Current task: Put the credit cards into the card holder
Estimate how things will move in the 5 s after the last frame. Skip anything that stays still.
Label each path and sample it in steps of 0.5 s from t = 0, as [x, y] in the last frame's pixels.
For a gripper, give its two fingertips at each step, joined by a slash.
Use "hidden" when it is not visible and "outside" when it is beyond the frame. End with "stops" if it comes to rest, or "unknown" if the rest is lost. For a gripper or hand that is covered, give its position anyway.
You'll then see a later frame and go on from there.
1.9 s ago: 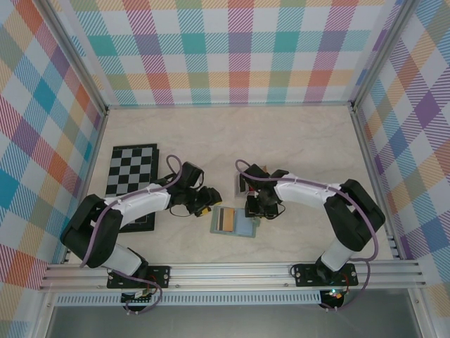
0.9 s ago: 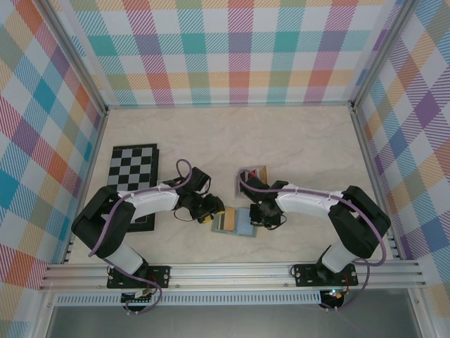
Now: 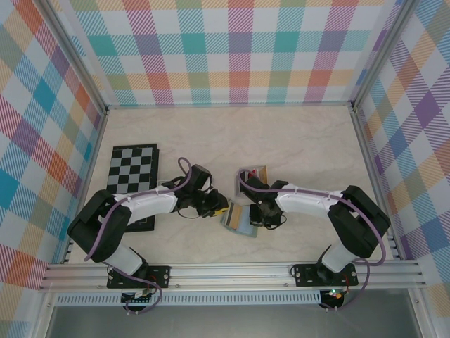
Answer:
green card holder wallet: [239, 219] [242, 218] [245, 219] [247, 220] [247, 219] [249, 219] stops
robot's left gripper: [225, 210]/[228, 208] [230, 209]/[230, 209] [246, 217]/[246, 217] [246, 216]/[255, 214] [222, 211]/[233, 209] [228, 220]/[238, 218] [236, 223]/[244, 222] [238, 223]/[245, 222] stops
robot's right gripper: [258, 224]/[260, 224] [258, 224]/[260, 224] [261, 221]/[263, 221] [265, 218]/[271, 219] [266, 218]/[270, 219] [267, 218]/[267, 218] [261, 212]/[261, 212] [255, 217]/[256, 217] stops

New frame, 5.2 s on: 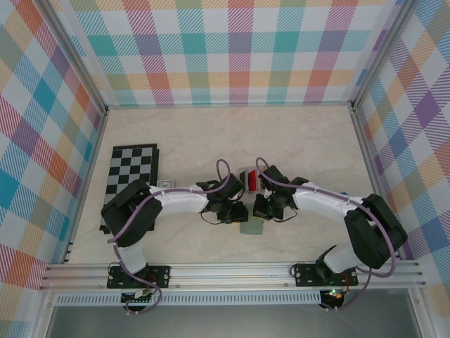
robot's left gripper: [241, 221]/[245, 220] [241, 221]/[245, 220] [241, 221]/[245, 220] [241, 221]/[245, 220] [241, 221]/[245, 220] [235, 213]/[243, 213] [174, 176]/[201, 173] [131, 175]/[158, 170] [137, 177]/[162, 173] [138, 170]/[163, 167] [139, 171]/[162, 168]
robot's right gripper: [255, 216]/[255, 216] [254, 216]/[254, 216] [252, 216]/[252, 216] [252, 215]/[253, 215] [253, 214]/[255, 214] [260, 203]/[271, 205] [305, 169]/[332, 174] [298, 168]/[322, 169] [296, 166]/[319, 166] [295, 164]/[319, 163] [298, 163]/[321, 164]

